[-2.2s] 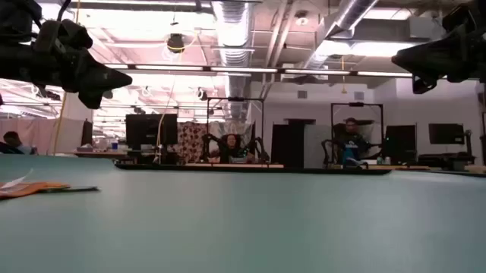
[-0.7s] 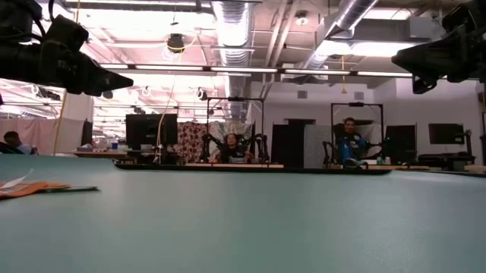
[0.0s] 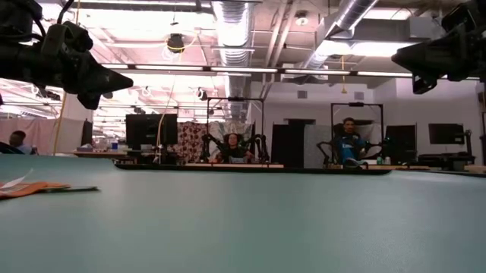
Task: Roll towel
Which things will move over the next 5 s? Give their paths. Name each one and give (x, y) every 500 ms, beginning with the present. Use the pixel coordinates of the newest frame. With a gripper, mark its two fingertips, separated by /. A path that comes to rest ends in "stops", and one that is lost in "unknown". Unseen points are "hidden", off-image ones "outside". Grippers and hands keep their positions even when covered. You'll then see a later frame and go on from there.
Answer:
orange towel: (15, 190) (15, 190) (15, 190) (15, 190) (15, 190) (15, 190) (16, 189) (18, 188) (65, 93) (163, 136) (165, 136)
robot's left gripper: (131, 82)/(131, 82) (132, 77)/(132, 77) outside outside (107, 92)/(99, 82) (67, 159)/(51, 161) (46, 194)/(27, 197) (48, 190)/(48, 190) (201, 49)/(201, 49) (233, 3)/(233, 3) (230, 16)/(230, 16)
robot's right gripper: (395, 61)/(390, 66) (395, 60)/(390, 65) (395, 60)/(390, 65) (395, 60)/(390, 65) (397, 64)/(391, 68) (400, 64)/(394, 68) (402, 63)/(395, 68) (402, 63)/(395, 68) (397, 40)/(391, 46) (369, 96)/(369, 101) (331, 138)/(332, 143)

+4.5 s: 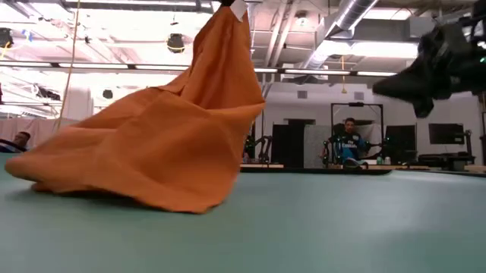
orange towel: (163, 136) (165, 136) (167, 135) (173, 134) (183, 130) (191, 128) (207, 123) (261, 100) (293, 79) (278, 79) (263, 93)
robot's left gripper: (233, 3)/(233, 3) (230, 16)/(230, 16) (229, 17)/(229, 17) (229, 16)/(229, 16) (235, 3)/(235, 3) (236, 2)/(236, 2) outside outside outside outside (189, 2)/(189, 2)
robot's right gripper: (369, 96)/(369, 101) (331, 138)/(332, 143) (274, 181)/(279, 188) (244, 163)/(254, 188) (235, 183)/(251, 197) (243, 193)/(247, 197) (266, 131)/(266, 131) (309, 29)/(309, 29) (342, 12)/(342, 12) (347, 6)/(347, 6) (340, 15)/(340, 15)

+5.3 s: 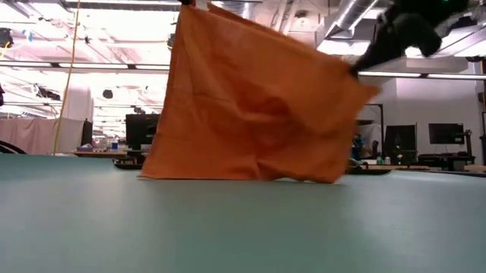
orange towel: (249, 108) (245, 112) (214, 127) (209, 130) (209, 130) (209, 130) (211, 129) (224, 118) (243, 99) (227, 93) (212, 88)
robot's left gripper: (189, 2)/(189, 2) (194, 5)/(194, 5) (192, 8)/(192, 8) (194, 8)/(194, 8) (195, 8)/(195, 8) (196, 8)/(196, 8) (195, 9)/(195, 9) (190, 5)/(190, 5) outside outside outside
robot's right gripper: (352, 77)/(352, 77) (344, 99)/(344, 98) (345, 104)/(342, 102) (272, 124)/(277, 123) (220, 165)/(232, 158) (218, 191)/(233, 180) (233, 182)/(234, 181) (284, 37)/(284, 37) outside outside outside

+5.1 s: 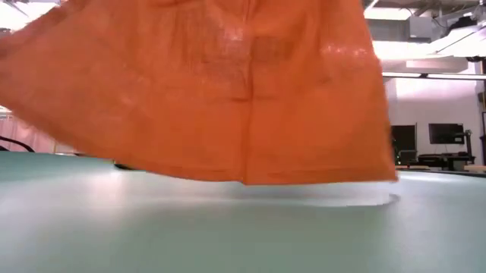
orange towel: (209, 87) (205, 103) (202, 120) (196, 133) (181, 137) (188, 146) (186, 150) (185, 154) (179, 159) (172, 168) (169, 174)
robot's left gripper: outside (134, 5)/(134, 5) (123, 48)/(123, 48) (121, 45)/(121, 45) (112, 57)/(112, 57) (116, 79)/(116, 79) (113, 80)/(113, 80) (96, 86)/(96, 86) (65, 86)/(65, 86) (32, 126)/(27, 126) (34, 121)/(21, 118)
robot's right gripper: outside (327, 38)/(328, 38) (320, 73)/(320, 73) (290, 74)/(291, 73) (283, 89)/(283, 88) (290, 85)/(290, 84) (306, 118)/(306, 118) (308, 120)/(308, 119) (310, 130)/(310, 130) (323, 157)/(322, 152) (319, 154)/(314, 148)

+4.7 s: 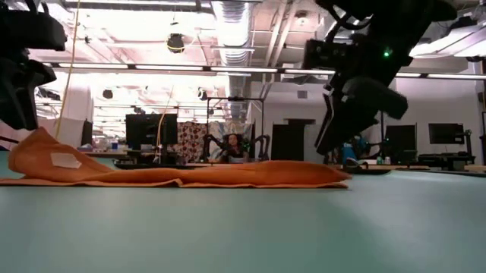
orange towel: (169, 173) (170, 175) (171, 177) (171, 177) (171, 177) (171, 177) (170, 177) (165, 176) (147, 171) (139, 176) (134, 184)
robot's left gripper: (33, 127)/(21, 126) (44, 103)/(32, 97) (114, 76)/(115, 73) (128, 116)/(131, 117) (140, 138)/(143, 139) (122, 159)/(124, 160) (106, 178)/(107, 180) (113, 181)/(113, 181) (117, 175)/(117, 175) (149, 106)/(149, 106) (112, 177)/(112, 177)
robot's right gripper: (316, 155)/(314, 149) (312, 148)/(308, 143) (281, 139)/(282, 134) (278, 153)/(278, 151) (278, 151)/(279, 149) (277, 151)/(277, 149) (275, 151)/(275, 149) (288, 160)/(287, 159) (303, 146)/(297, 148) (301, 114)/(301, 119) (253, 177)/(262, 177)

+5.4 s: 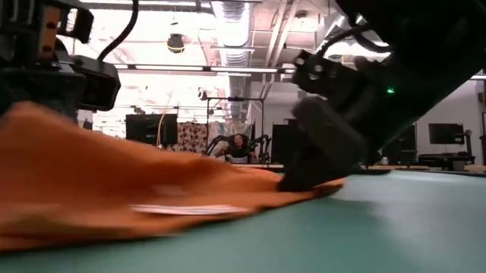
orange towel: (125, 190) (163, 199) (166, 192) (163, 193) (171, 196) (171, 197) (171, 197) (170, 198) (173, 205) (175, 208) (176, 210)
robot's left gripper: (84, 157)/(84, 157) (98, 163)/(98, 163) (91, 153)/(91, 153) (68, 174)/(48, 162) (87, 127)/(68, 116) (183, 92)/(172, 95) (199, 148)/(185, 155) (203, 168)/(188, 175) (192, 183)/(188, 184) (187, 186)/(186, 186) (186, 186)/(186, 186)
robot's right gripper: (291, 217)/(298, 211) (318, 224)/(322, 215) (322, 228)/(326, 218) (325, 229)/(328, 219) (340, 236)/(343, 225) (339, 236)/(342, 225) (339, 235)/(342, 225) (338, 235)/(341, 226) (338, 228)/(341, 219) (346, 143)/(348, 141) (338, 182)/(345, 178)

